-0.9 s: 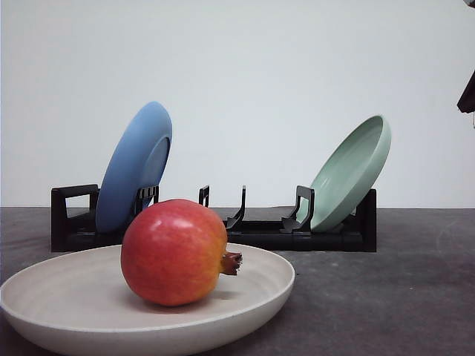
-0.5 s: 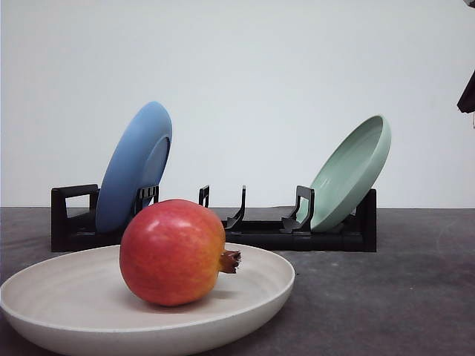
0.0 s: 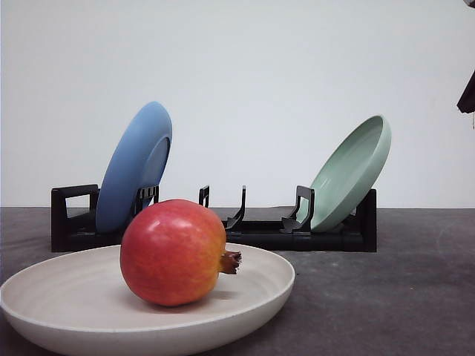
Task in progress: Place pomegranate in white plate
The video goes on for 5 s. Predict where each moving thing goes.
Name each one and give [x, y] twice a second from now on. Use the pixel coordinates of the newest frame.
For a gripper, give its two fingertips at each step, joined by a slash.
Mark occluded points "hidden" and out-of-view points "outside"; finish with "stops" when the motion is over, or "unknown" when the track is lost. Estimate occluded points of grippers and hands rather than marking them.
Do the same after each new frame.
robot's right gripper: [460, 101]/[461, 101] [460, 101]/[462, 101] outside outside stops

